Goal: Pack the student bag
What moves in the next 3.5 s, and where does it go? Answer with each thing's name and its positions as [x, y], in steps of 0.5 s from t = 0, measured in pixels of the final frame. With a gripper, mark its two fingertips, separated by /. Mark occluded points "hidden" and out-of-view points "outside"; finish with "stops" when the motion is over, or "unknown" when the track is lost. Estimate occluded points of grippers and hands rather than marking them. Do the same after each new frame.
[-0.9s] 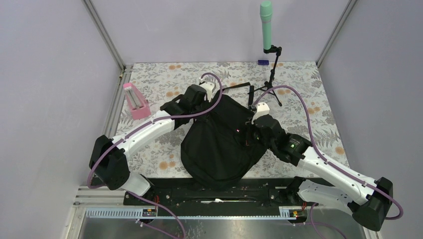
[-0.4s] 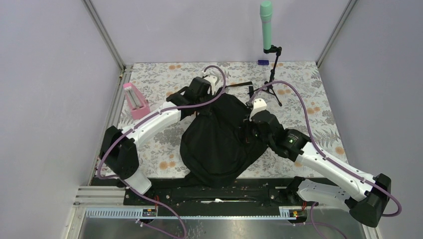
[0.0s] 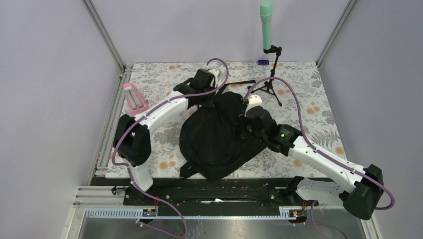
black backpack: [219, 136] [219, 135] [219, 136] [215, 112] stops
robot's left gripper: [211, 102]/[211, 102] [212, 100]/[213, 100] [214, 101]/[214, 101] [202, 81]/[202, 81] [191, 72]/[209, 73] [164, 94]/[184, 92] [133, 111]/[155, 107] [127, 120]/[149, 115]
robot's right gripper: [239, 127]/[239, 127] [243, 129]/[243, 129] [243, 133]/[243, 133] [256, 151]/[256, 151] [248, 142]/[266, 139] [267, 126]/[285, 128] [286, 119]/[307, 121] [291, 120]/[312, 124]

